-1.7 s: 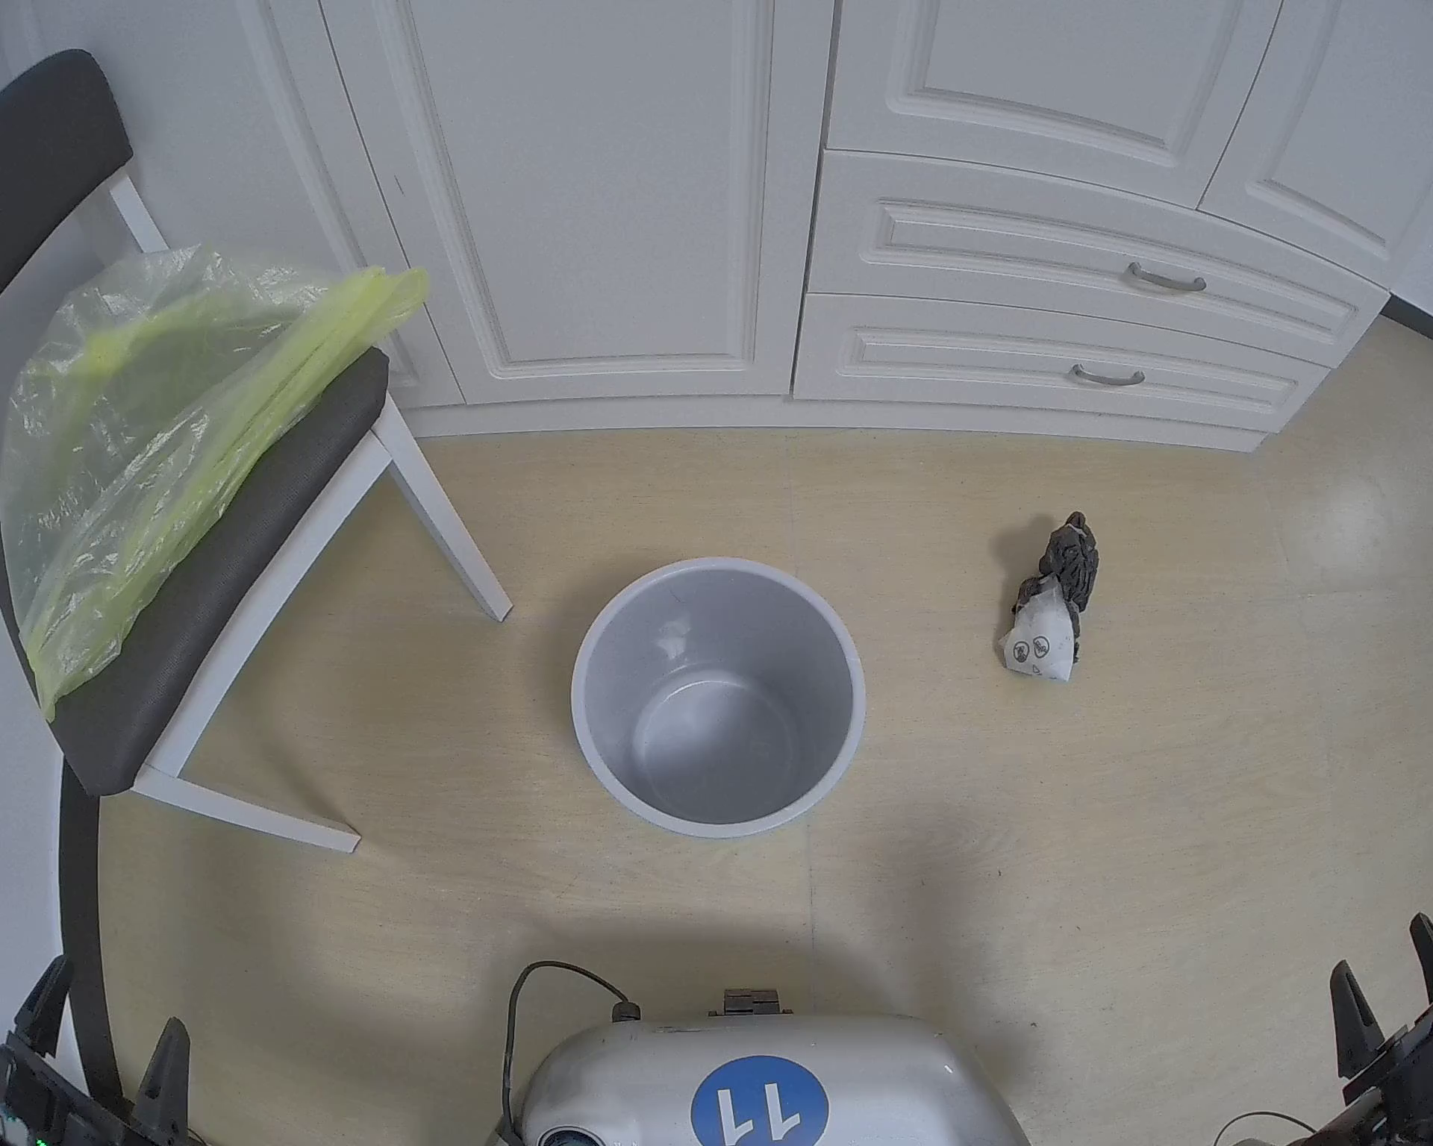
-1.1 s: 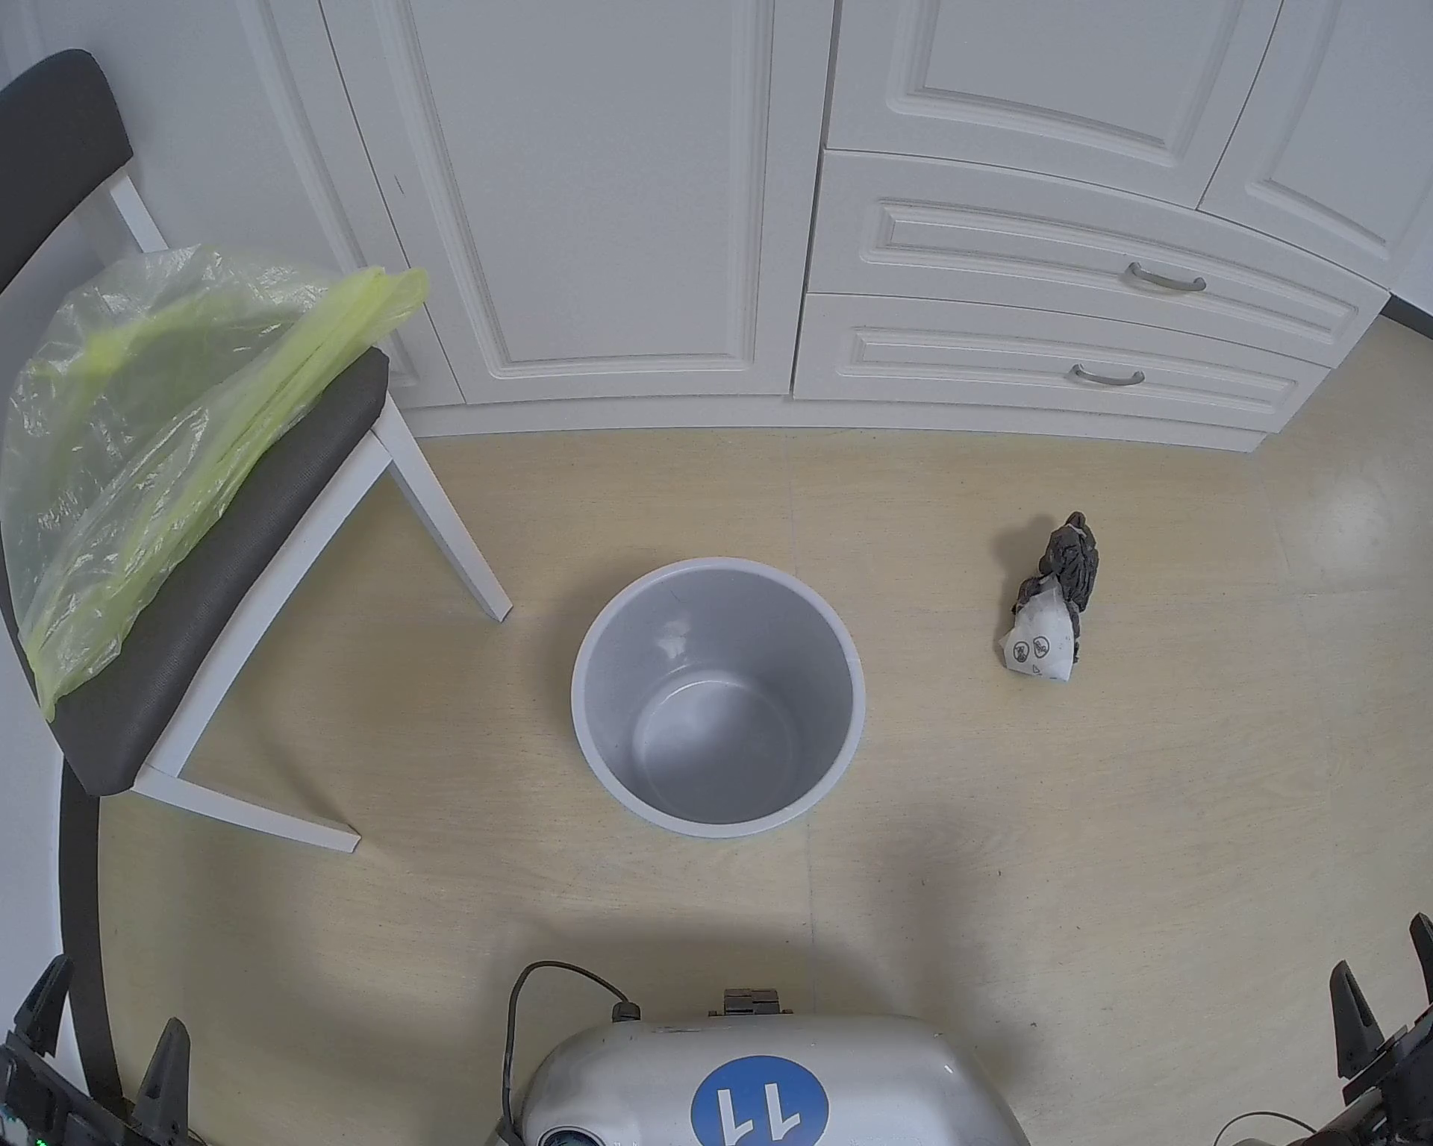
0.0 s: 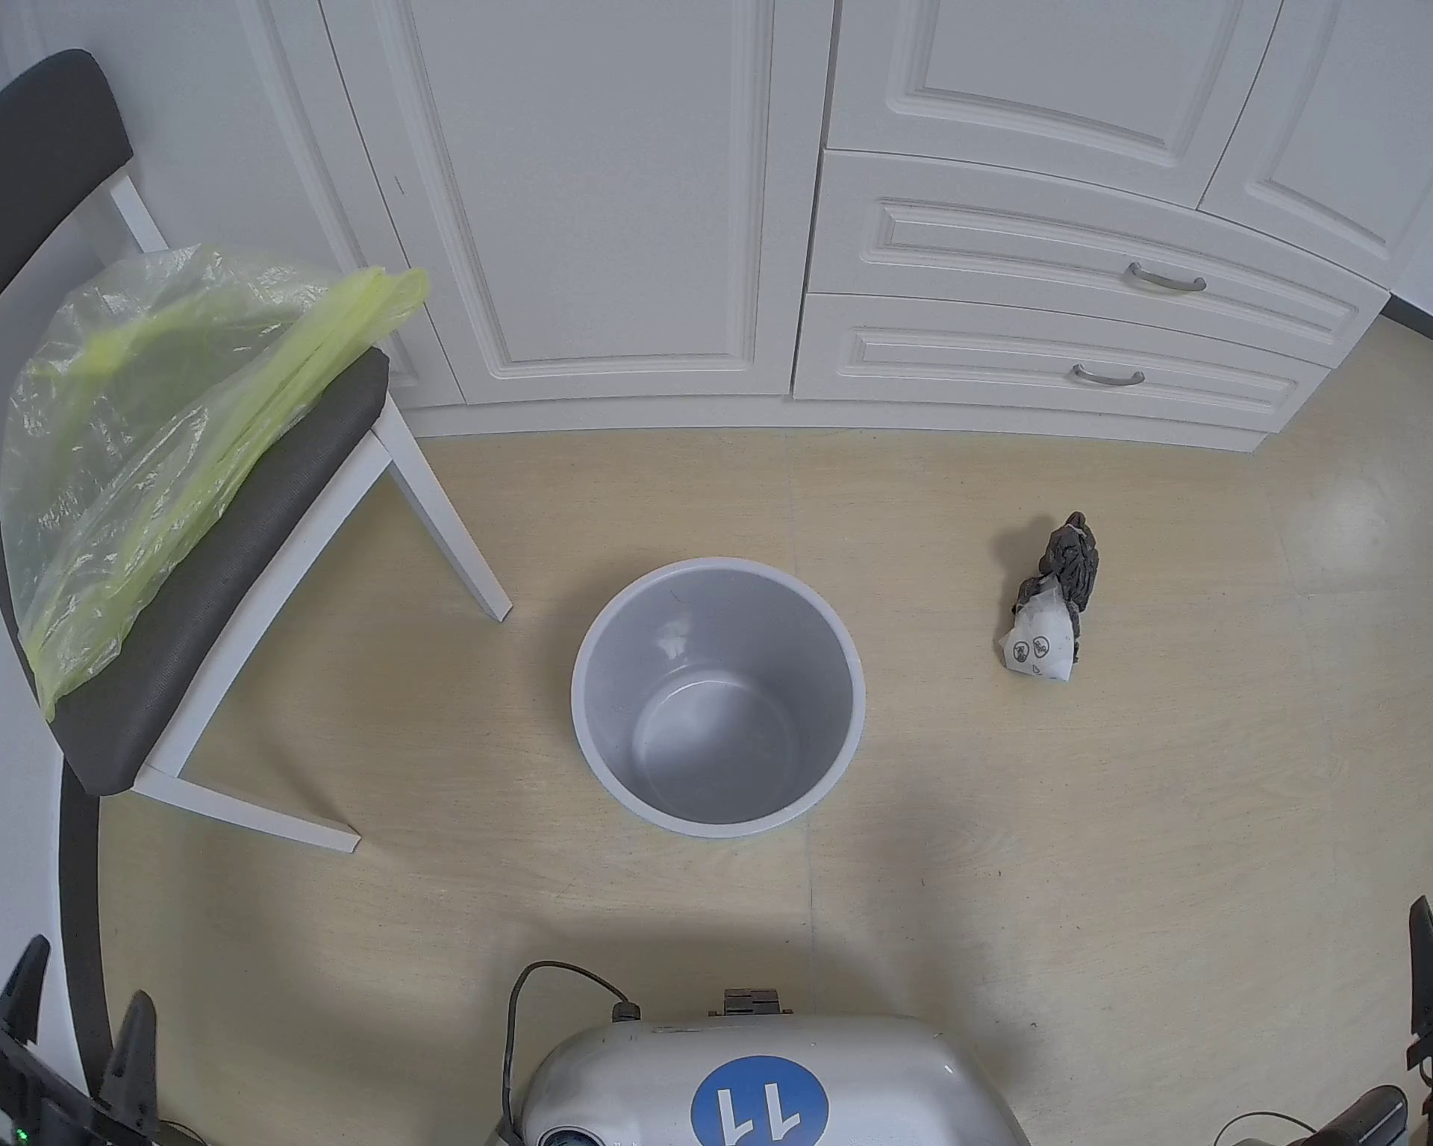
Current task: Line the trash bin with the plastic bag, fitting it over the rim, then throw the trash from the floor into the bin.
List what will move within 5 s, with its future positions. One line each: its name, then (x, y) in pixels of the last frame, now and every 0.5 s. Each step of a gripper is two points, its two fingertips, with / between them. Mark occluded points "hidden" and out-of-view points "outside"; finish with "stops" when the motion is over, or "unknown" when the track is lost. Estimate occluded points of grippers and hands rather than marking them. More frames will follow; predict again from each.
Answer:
yellow plastic bag: (177, 434) (177, 434) (177, 434) (177, 434) (177, 434) (177, 434) (176, 433) (175, 430) (177, 409) (179, 394) (178, 391)
robot's left gripper: (49, 947)/(147, 1001) outside outside/(61, 754) outside/(77, 759) outside/(38, 742) outside/(49, 739) outside/(64, 702) outside/(65, 671) outside/(30, 600) outside/(41, 611) outside/(36, 562)
robot's right gripper: (1415, 906)/outside outside (1361, 708)/(1423, 681) (1350, 714)/(1414, 684) (1373, 722)/outside (1373, 728)/outside (1367, 734)/outside (1365, 739)/outside (1357, 755)/(1432, 694) (1353, 763)/(1429, 700) (1347, 777)/(1425, 707)

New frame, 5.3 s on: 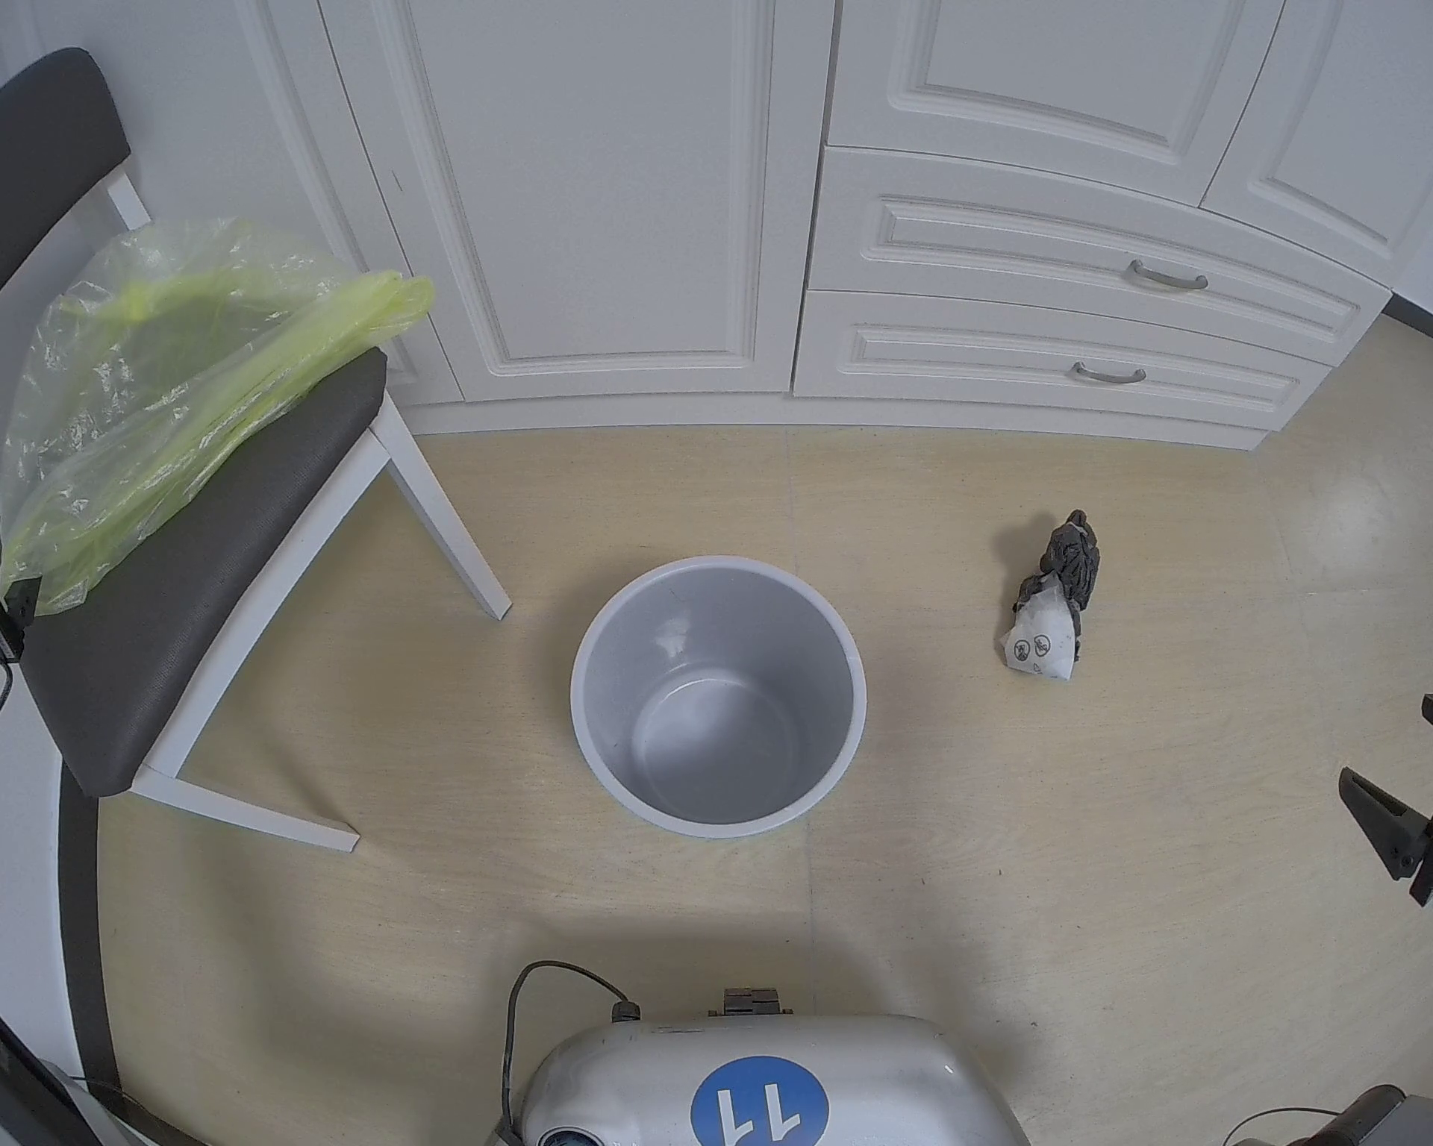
yellow plastic bag: (177, 389) (177, 389) (173, 393) (180, 394) (224, 379) (280, 359) (308, 356) (337, 352) (380, 383) (418, 449) (414, 500)
robot's left gripper: outside/(36, 551) outside/(36, 550) (2, 558)/(10, 557) (9, 542)/(13, 541) (71, 467)/(75, 465) (132, 286)/(136, 280) (139, 250)/(142, 244) (44, 174)/(45, 167) (31, 177)/(30, 171) (41, 260)/(38, 258) (5, 253)/(1, 252)
robot's right gripper: (1345, 780)/(1424, 710) (1343, 783)/(1421, 711) (1341, 788)/(1419, 714) (1337, 784)/(1413, 704) (1370, 707)/outside (1384, 674)/outside (1368, 512)/(1409, 513) (1205, 525)/(1273, 532) (1109, 558)/(1206, 565) (1051, 634)/(1162, 621) (1004, 630)/(1124, 616)

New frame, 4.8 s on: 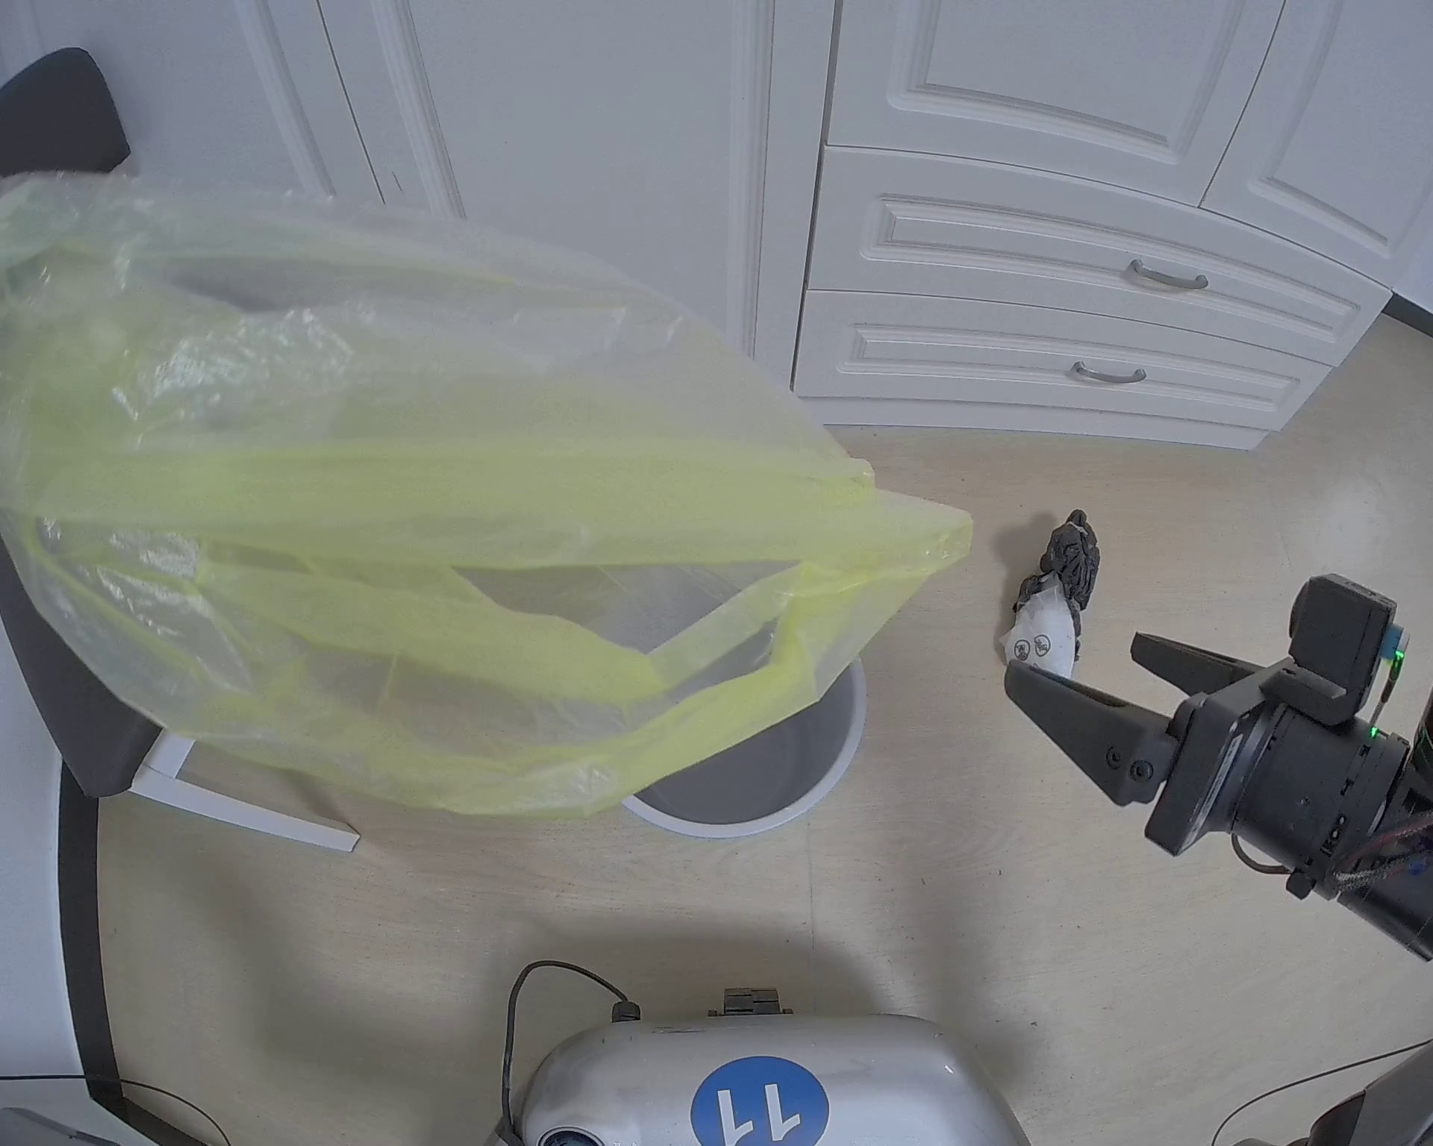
yellow plastic bag: (421, 492) (404, 511) (397, 522) (392, 530) (399, 570) (392, 595) (421, 694) (421, 726) (421, 758) (416, 788) (391, 809)
robot's left gripper: (22, 258)/(18, 257) outside outside outside outside outside stops
robot's right gripper: (1017, 680)/(1137, 651) (954, 635)/(1083, 624) (901, 602)/(1041, 608) (814, 624)/(962, 618) (817, 562)/(960, 578) (795, 581)/(932, 598) (826, 658)/(949, 650) (908, 638)/(1010, 634) (923, 726)/(1035, 675) (892, 892)/(1007, 779) (835, 922)/(963, 786)

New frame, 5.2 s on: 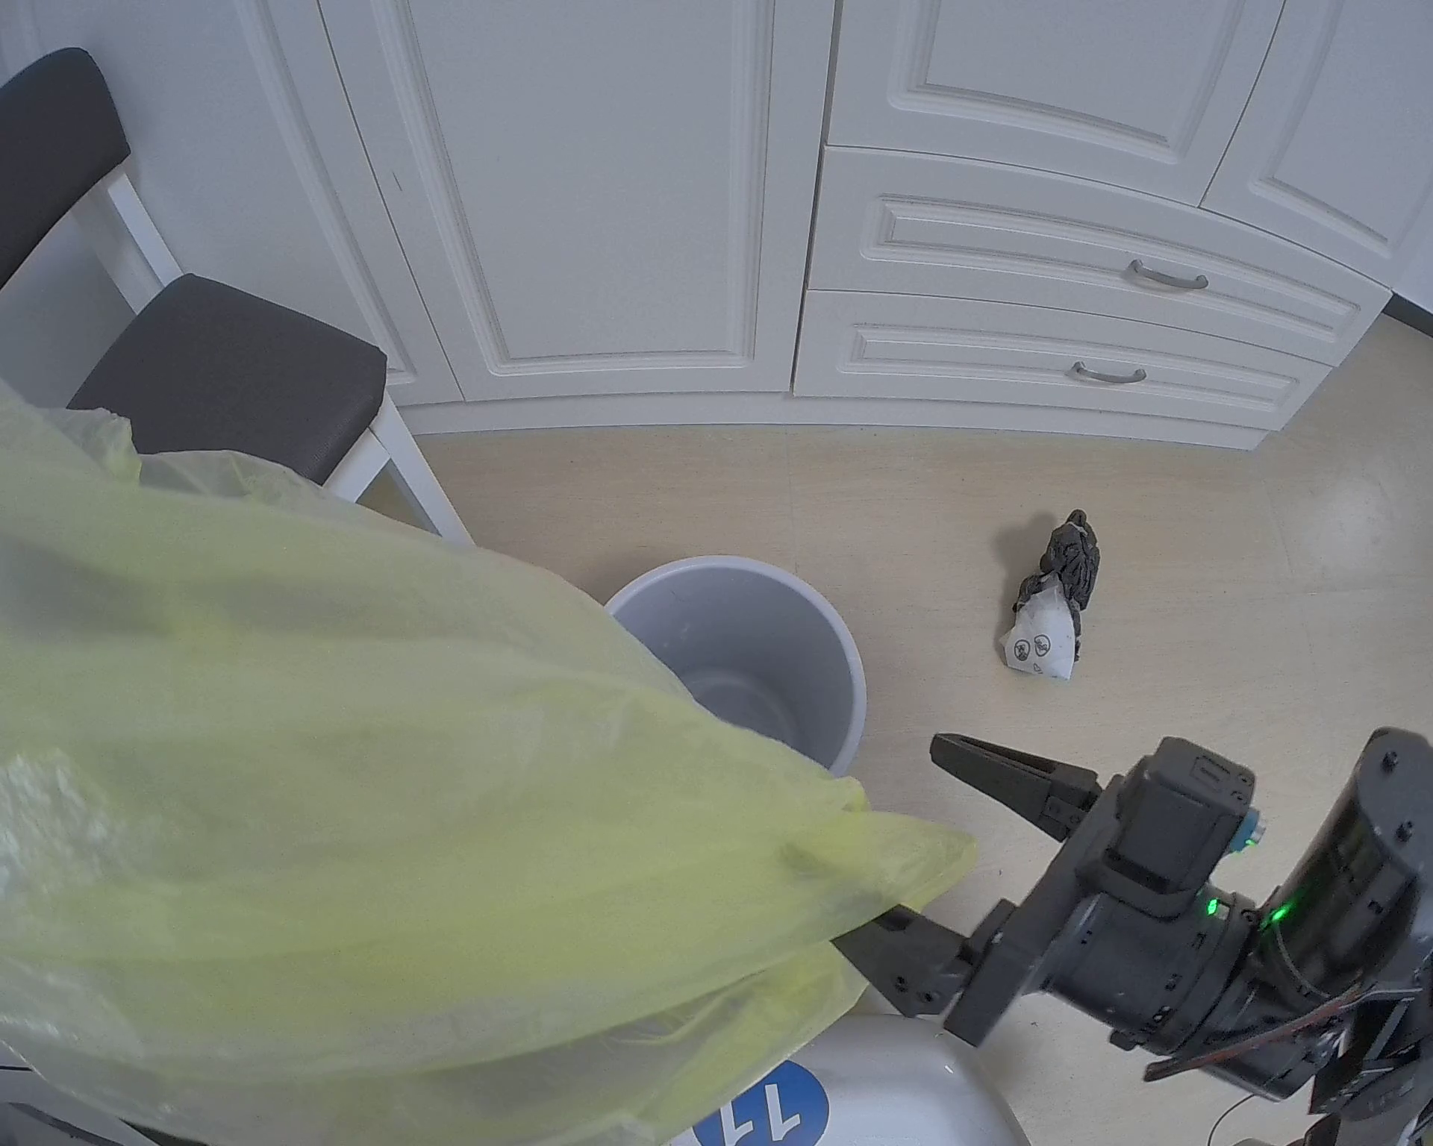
yellow plastic bag: (381, 817) (374, 795) (391, 760) (408, 726) (483, 665) (610, 610) (680, 630) (690, 660) (685, 694) (691, 727) (705, 761)
robot's left gripper: outside outside outside outside (96, 376)/(85, 381) (294, 509)/(299, 512) (279, 602)/(288, 608) (278, 646)/(287, 652) (228, 642)/(236, 649) (245, 623)/(254, 630) (263, 580)/(271, 588)
robot's right gripper: (789, 870)/(937, 756) (754, 887)/(904, 784) (781, 874)/(926, 775) (854, 820)/(861, 815) (953, 664)/(960, 661) (1058, 535)/(1065, 535) (1113, 540)/(1120, 538) (1191, 667)/(1199, 661) (1202, 702)/(1209, 696) (1202, 744)/(1209, 738) (1172, 861)/(1177, 853)

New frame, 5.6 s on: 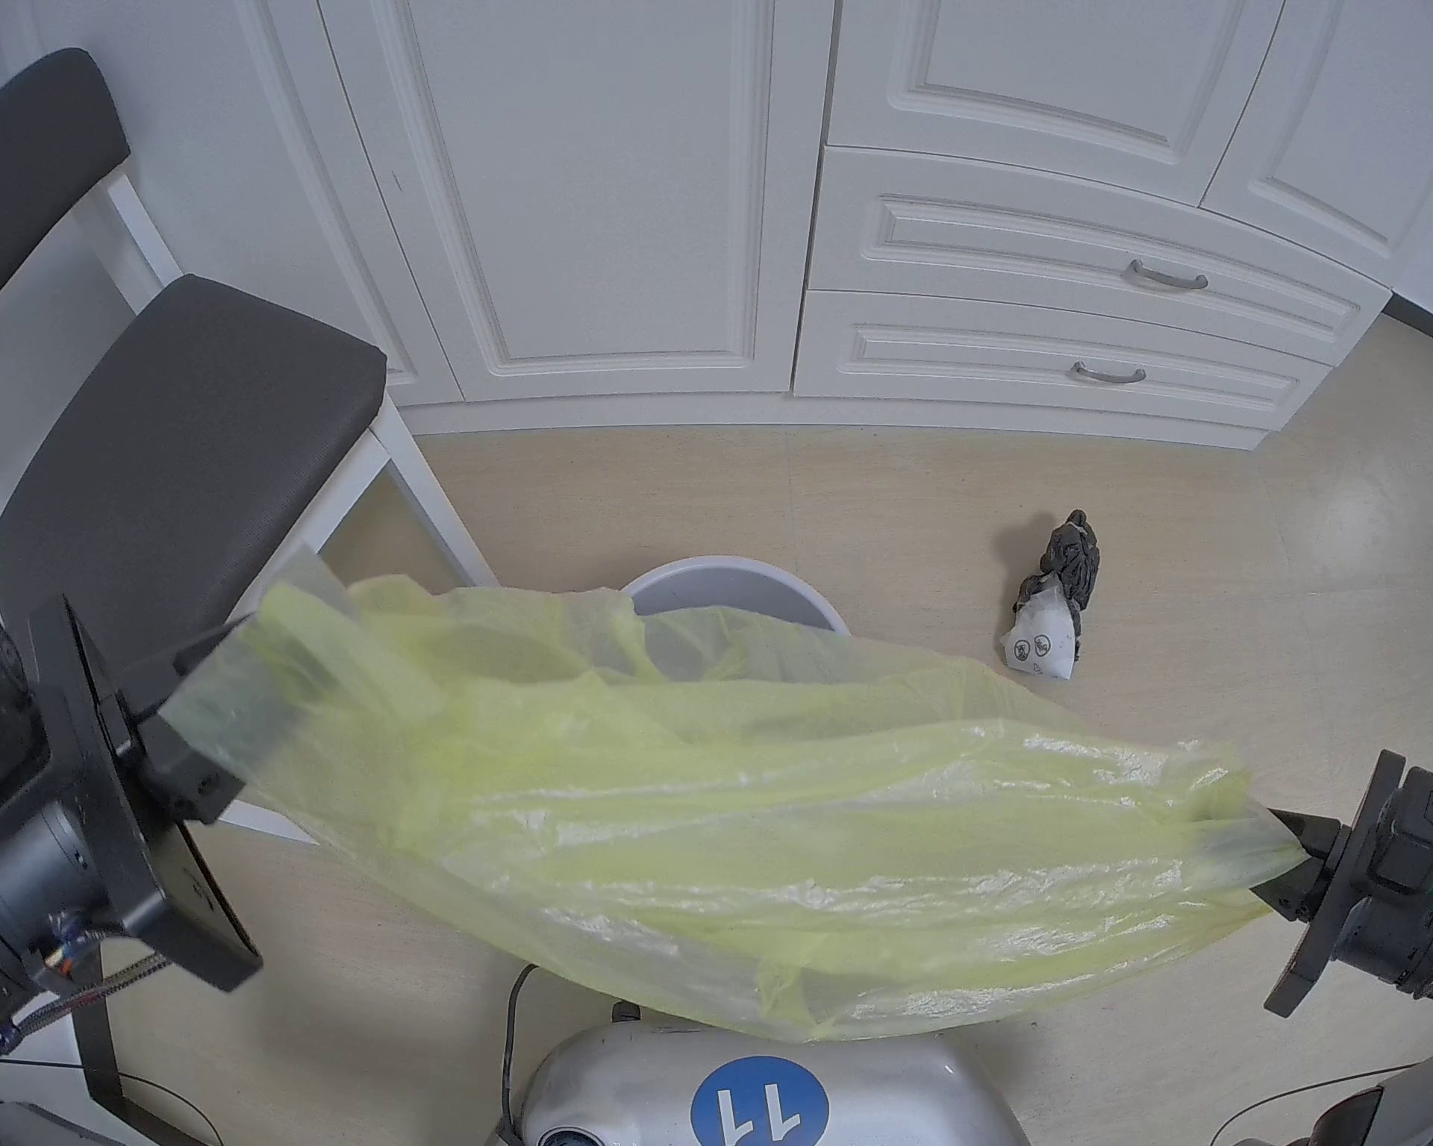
yellow plastic bag: (721, 801) (757, 847) (793, 791) (781, 709) (737, 652) (710, 674) (712, 674) (716, 680) (727, 692) (744, 699) (730, 703)
robot's left gripper: (346, 613)/(355, 625) (441, 770)/(450, 787) (579, 658)/(591, 673) (711, 539)/(724, 543) (706, 561)/(717, 564) (720, 610)/(729, 612) (742, 602)/(751, 602) (729, 581)/(734, 579) (724, 665)/(728, 663) (769, 662)/(773, 660) (704, 655)/(708, 653)
robot's right gripper: (1197, 832)/(1202, 824) (1179, 839)/(1184, 831) (1143, 774)/(1147, 767) (949, 639)/(954, 638) (857, 617)/(862, 618) (826, 711)/(831, 711) (871, 678)/(876, 679) (871, 686)/(876, 687) (865, 663)/(870, 663) (866, 650)/(871, 651) (823, 689)/(828, 689)

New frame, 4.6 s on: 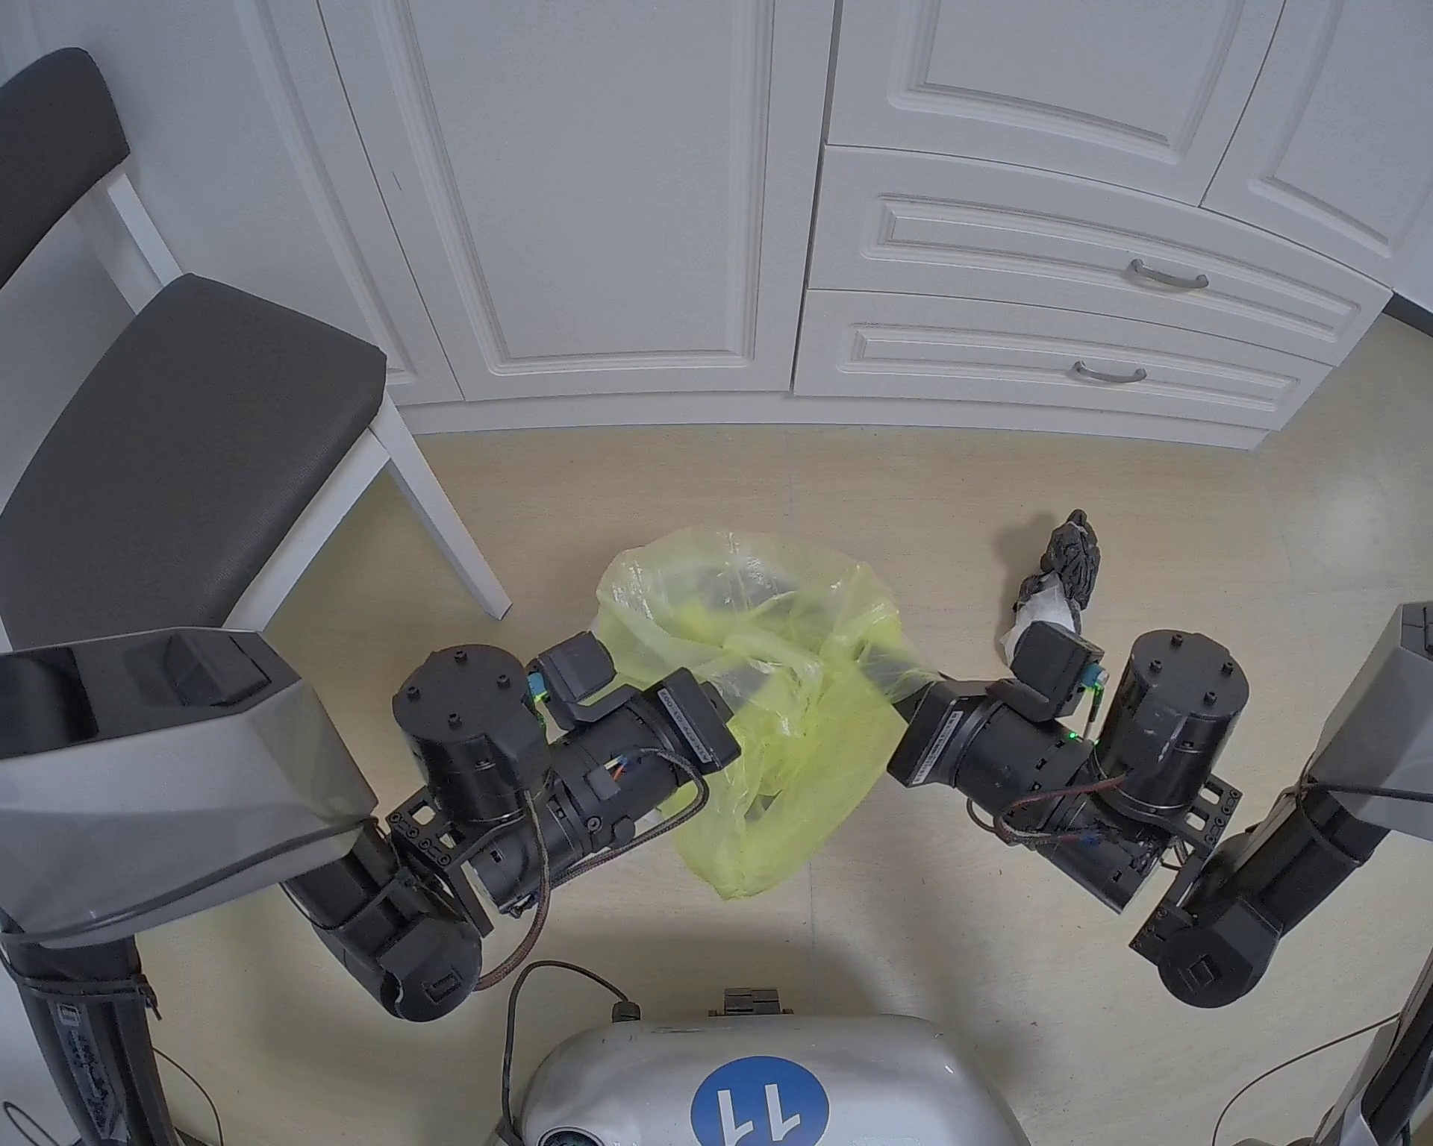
yellow plastic bag: (748, 701) (729, 704) (719, 705) (713, 708) (714, 714) (714, 715) (722, 703) (737, 697) (752, 699) (761, 709) (752, 743)
robot's left gripper: (768, 664)/(772, 662) (696, 659)/(700, 657) (665, 658)/(669, 655) (644, 645)/(648, 643) (632, 644)/(636, 642) (673, 660)/(677, 658) (700, 664)/(704, 663) (646, 634)/(650, 633) (588, 643)/(594, 643) (568, 667)/(574, 668) (550, 691)/(556, 693)
robot's right gripper: (860, 658)/(865, 658) (814, 690)/(819, 691) (770, 633)/(775, 635) (711, 682)/(715, 683) (713, 713)/(717, 716) (777, 661)/(780, 664) (798, 595)/(801, 598) (873, 589)/(878, 590) (941, 642)/(946, 641) (995, 689)/(1000, 686) (964, 794)/(969, 790)

